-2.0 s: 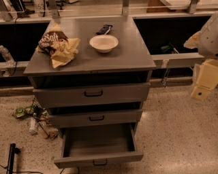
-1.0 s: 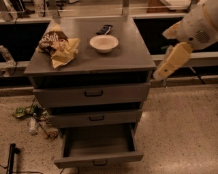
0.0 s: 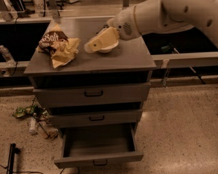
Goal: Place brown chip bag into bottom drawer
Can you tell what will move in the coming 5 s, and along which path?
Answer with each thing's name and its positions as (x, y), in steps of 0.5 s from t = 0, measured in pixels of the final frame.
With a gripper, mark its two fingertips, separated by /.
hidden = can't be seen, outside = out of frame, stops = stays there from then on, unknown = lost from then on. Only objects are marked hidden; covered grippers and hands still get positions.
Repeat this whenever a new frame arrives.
brown chip bag: (58, 46) (58, 46) (58, 46) (58, 46) (58, 46) (58, 46) (58, 46) (55, 47) (52, 46) (51, 48) (52, 55)
robot gripper: (87, 49)/(108, 23) (81, 47)/(105, 23) (70, 54)/(96, 30) (64, 50)/(88, 28) (59, 48)/(80, 27) (54, 49)/(73, 29) (50, 52)/(67, 33) (48, 52)/(58, 39) (49, 49)/(54, 42) (51, 48)/(54, 44) (54, 53)/(56, 48)

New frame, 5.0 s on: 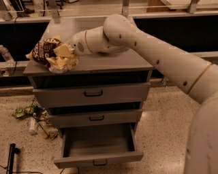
brown chip bag: (52, 55) (53, 73) (56, 91) (61, 105) (73, 114) (84, 123) (93, 129) (96, 136) (103, 140) (104, 141) (109, 142)
robot gripper: (54, 53)/(56, 48) (54, 71)/(56, 66) (56, 89)/(58, 85) (60, 103)/(63, 99) (72, 113)/(74, 109) (84, 123)/(86, 119) (92, 129)/(94, 125) (96, 136)/(98, 132) (102, 140)/(103, 137) (104, 141)/(105, 138) (109, 143)/(109, 140)

